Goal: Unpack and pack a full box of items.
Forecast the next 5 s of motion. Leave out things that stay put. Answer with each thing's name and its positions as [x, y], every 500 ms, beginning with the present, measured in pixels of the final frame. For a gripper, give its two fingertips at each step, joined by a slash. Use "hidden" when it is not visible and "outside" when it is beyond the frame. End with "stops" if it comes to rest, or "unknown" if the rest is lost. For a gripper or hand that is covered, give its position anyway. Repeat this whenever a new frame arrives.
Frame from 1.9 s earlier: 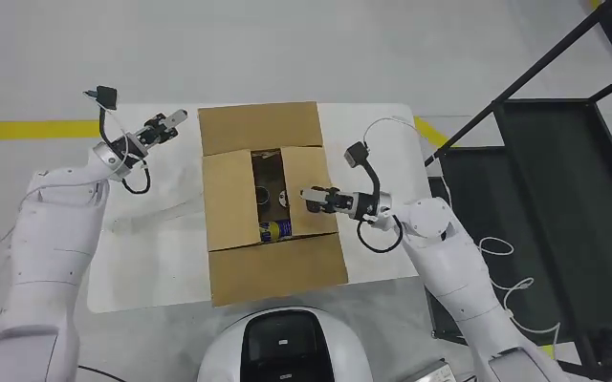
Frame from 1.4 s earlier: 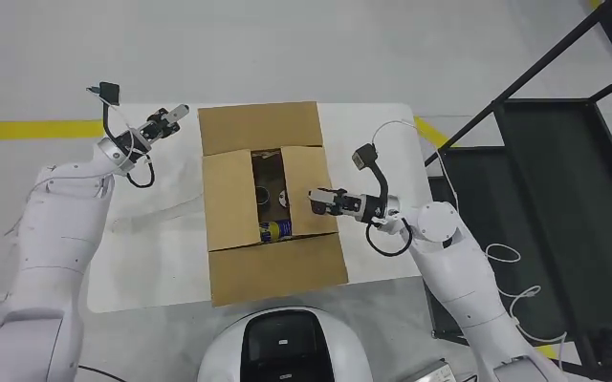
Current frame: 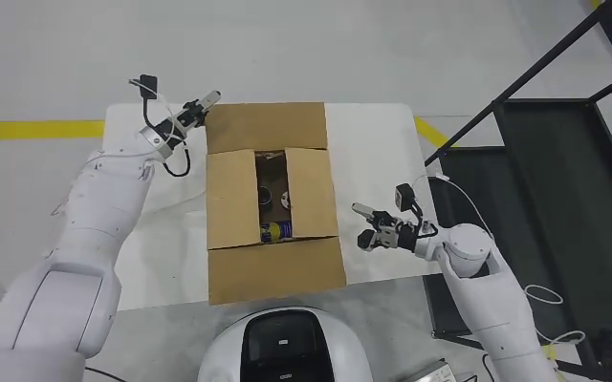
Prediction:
robot's left gripper: [209, 108]/[219, 94] [212, 107]/[212, 101] [223, 130]/[223, 133] [222, 162]/[227, 171] [215, 169]/[221, 181] [196, 160]/[193, 174] [185, 161]/[180, 173] [180, 152]/[173, 161] [182, 182]/[172, 177] [182, 182]/[172, 177] [182, 213]/[154, 195]
robot's right gripper: [354, 203]/[357, 237] [336, 220]/[338, 259] [343, 219]/[331, 262] [349, 175]/[328, 213] [328, 164]/[322, 192] [315, 165]/[319, 191] stops

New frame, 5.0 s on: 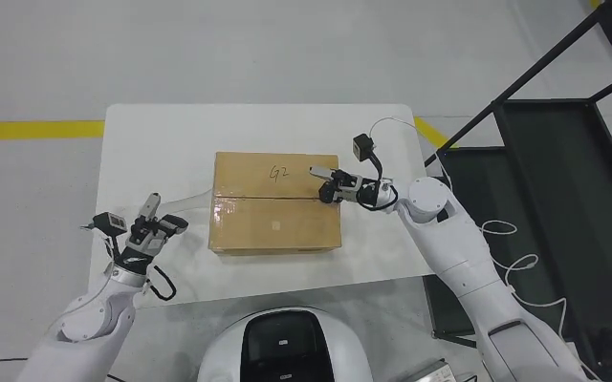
clear packing tape strip: [162, 206] [162, 206] [162, 206] [162, 206] [160, 206] [164, 201] [180, 191] [197, 181] [217, 185] [238, 194] [251, 195]
robot's left gripper: [182, 213]/[154, 195] [186, 216]/[154, 196] [188, 228]/[153, 206] [191, 223]/[155, 197] [190, 211]/[163, 191] [165, 192]/[164, 192] [196, 177]/[196, 177] [234, 183]/[234, 183] [247, 189]/[253, 185] [248, 196]/[269, 182] [261, 191]/[281, 178]
robot's right gripper: [312, 167]/[319, 191] [312, 167]/[319, 191] [312, 167]/[319, 191] [312, 167]/[319, 191] [312, 167]/[319, 191] [312, 167]/[319, 191] [312, 167]/[319, 191] [312, 167]/[319, 191] [312, 167]/[319, 191] [312, 167]/[319, 191] [326, 163]/[326, 190]

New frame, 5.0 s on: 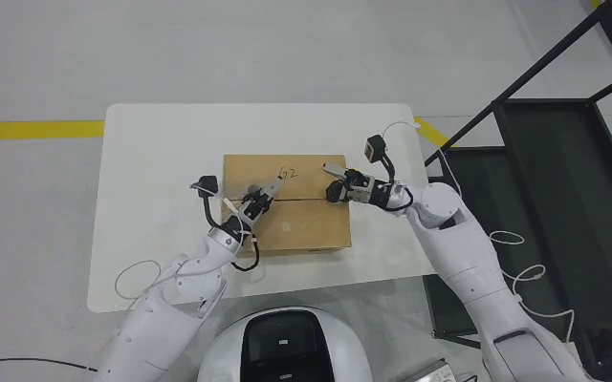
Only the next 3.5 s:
clear packing tape strip: [251, 195] [271, 195] [284, 195] stops
robot's left gripper: [261, 191]/[281, 178] [279, 189]/[305, 178] [298, 185]/[328, 175] [319, 187]/[351, 178] [303, 183]/[329, 175] [233, 198]/[253, 190] [179, 186]/[187, 165] [172, 184]/[179, 161]
robot's right gripper: [326, 163]/[326, 190] [386, 163]/[370, 190] [408, 167]/[387, 194] [412, 169]/[391, 197] [390, 161]/[373, 189] [377, 153]/[366, 182] [378, 153]/[367, 181] [384, 151]/[374, 180]

